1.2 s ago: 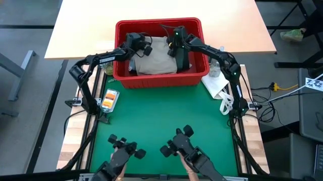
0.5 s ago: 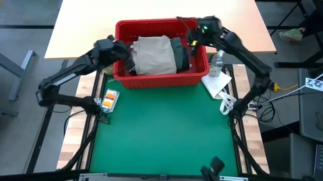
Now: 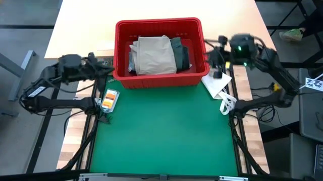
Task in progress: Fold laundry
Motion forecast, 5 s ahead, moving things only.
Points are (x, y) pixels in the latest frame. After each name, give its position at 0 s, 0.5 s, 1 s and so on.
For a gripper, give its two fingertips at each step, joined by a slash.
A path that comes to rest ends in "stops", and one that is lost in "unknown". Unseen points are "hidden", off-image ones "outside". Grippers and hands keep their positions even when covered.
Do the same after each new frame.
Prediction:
left gripper: (115, 68)/(114, 70) (120, 84)/(120, 86) (129, 95)/(129, 96) stops
right gripper: (203, 54)/(204, 62) (203, 82)/(203, 89) (202, 95)/(202, 101) (204, 96)/(204, 102) (205, 99)/(204, 105) (205, 99)/(205, 104) (203, 100)/(203, 102) stops

